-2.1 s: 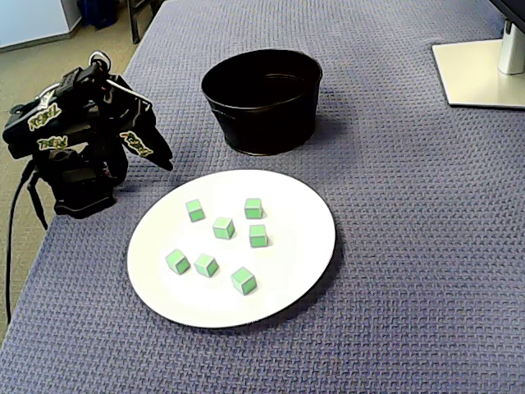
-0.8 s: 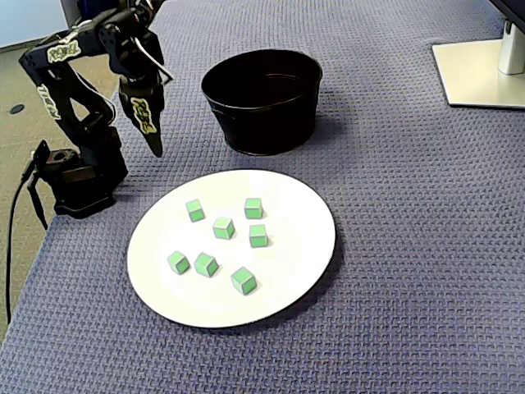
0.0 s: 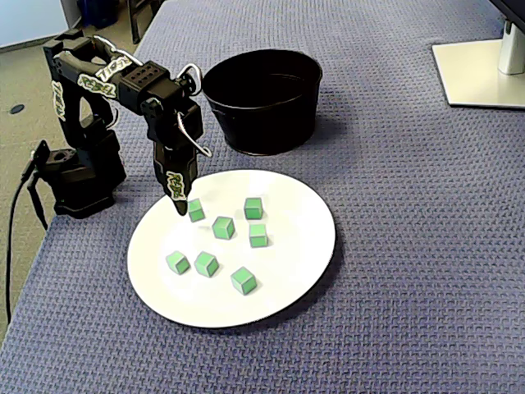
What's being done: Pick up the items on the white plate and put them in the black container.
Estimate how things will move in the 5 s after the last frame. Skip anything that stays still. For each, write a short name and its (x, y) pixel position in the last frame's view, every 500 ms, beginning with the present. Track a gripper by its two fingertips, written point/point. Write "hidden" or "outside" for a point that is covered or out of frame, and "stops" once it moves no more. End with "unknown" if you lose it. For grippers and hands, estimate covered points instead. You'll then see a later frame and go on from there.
green cube: (194, 210) (194, 210) (197, 213) (198, 213) (198, 215) (219, 147) (249, 50) hidden hidden hidden hidden
gripper: (183, 218)/(185, 204) (191, 227)/(193, 213) (190, 231)/(191, 224) (198, 233)/(199, 224) (200, 229)/(200, 226) (227, 205)/(228, 203) (253, 1)/outside (274, 54)/(275, 51) (260, 101)/(270, 89) (244, 85)/(274, 61) (192, 165)/(228, 174)

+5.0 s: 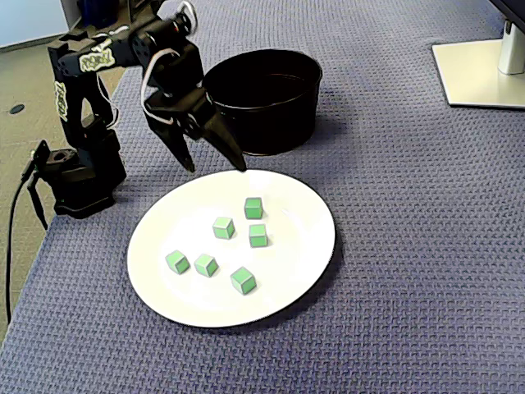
green cube: (223, 228) (223, 228) (223, 228) (215, 226) (206, 212) (216, 133) (243, 50) (252, 69) hidden hidden hidden
gripper: (192, 169)/(227, 180) (186, 208)/(225, 225) (188, 223)/(226, 238) (191, 225)/(212, 233) (195, 225)/(198, 226) (198, 154)/(201, 153) (253, 20)/(253, 19) (260, 82)/(259, 81) (252, 79)/(239, 62) (234, 124)/(259, 93) (226, 173)/(247, 142)

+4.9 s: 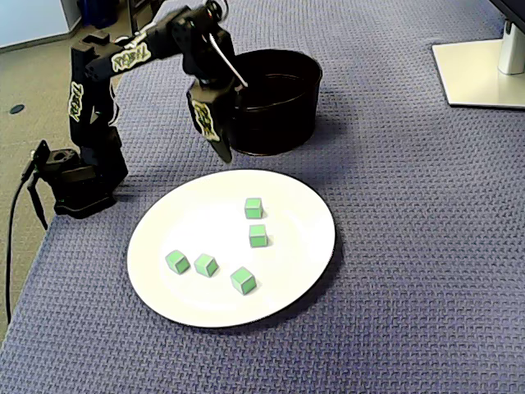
green cube: (253, 209) (253, 209) (253, 209) (253, 209) (253, 209) (255, 212) (279, 102) (277, 71) (268, 67) hidden hidden
gripper: (225, 161)/(249, 130) (236, 203)/(254, 170) (242, 221)/(259, 188) (243, 229)/(256, 200) (247, 230)/(255, 211) (250, 227)/(251, 225) (278, 147)/(279, 145) outside (261, 85)/(264, 83) (246, 53)/(265, 28) (231, 135)/(242, 102)

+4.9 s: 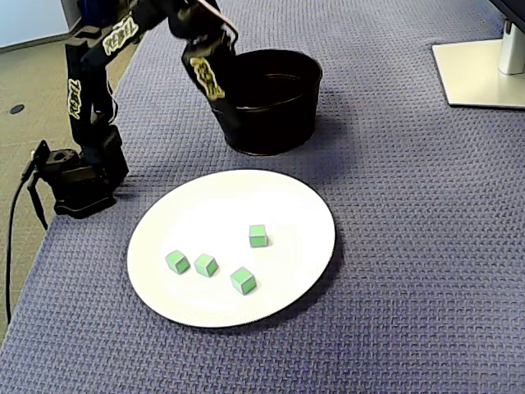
green cube: (258, 236) (258, 236) (258, 236) (258, 236) (258, 236) (259, 238) (271, 228) (288, 208) hidden (267, 76) hidden
gripper: (233, 121)/(249, 89) (232, 187)/(248, 146) (251, 228)/(267, 184) (254, 248)/(270, 205) (250, 256)/(263, 224) (254, 258)/(259, 243) (255, 259)/(256, 256) (300, 144)/(302, 141) outside (259, 92)/(261, 90) (246, 62)/(279, 36)

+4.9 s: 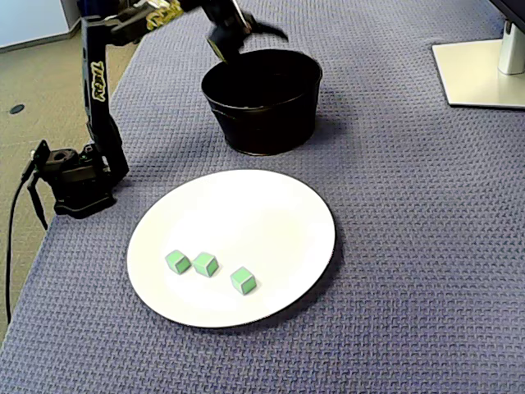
green cube: (178, 262) (178, 262) (178, 262) (178, 262) (177, 263) (175, 264) (168, 271) (208, 133) (256, 48) (276, 54) (284, 92)
gripper: (255, 82)/(285, 61) (184, 113)/(238, 80) (130, 207)/(186, 179) (150, 269)/(202, 240) (155, 279)/(180, 264) (157, 282)/(170, 274) (160, 282)/(163, 280) (173, 170)/(176, 169) outside (276, 84)/(276, 82) (270, 94)/(279, 69)

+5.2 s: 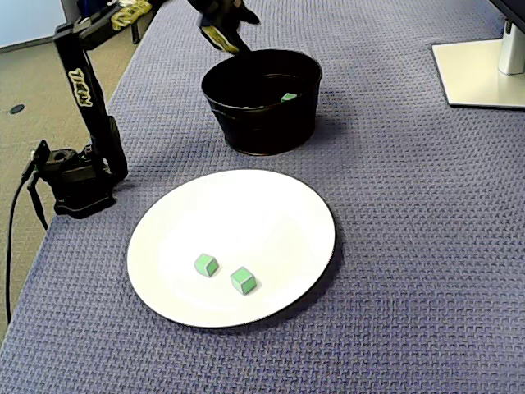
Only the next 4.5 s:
green cube: (206, 264) (206, 264) (206, 264) (206, 264) (205, 265) (203, 269) (201, 270) (199, 271) (198, 231) (248, 43)
gripper: (262, 68)/(272, 40) (213, 117)/(235, 95) (194, 258)/(232, 227) (196, 288)/(234, 258) (193, 295)/(223, 273) (199, 298)/(214, 287) (197, 296)/(210, 288) (198, 292)/(202, 290) (193, 257)/(196, 256) (247, 71)/(250, 68)

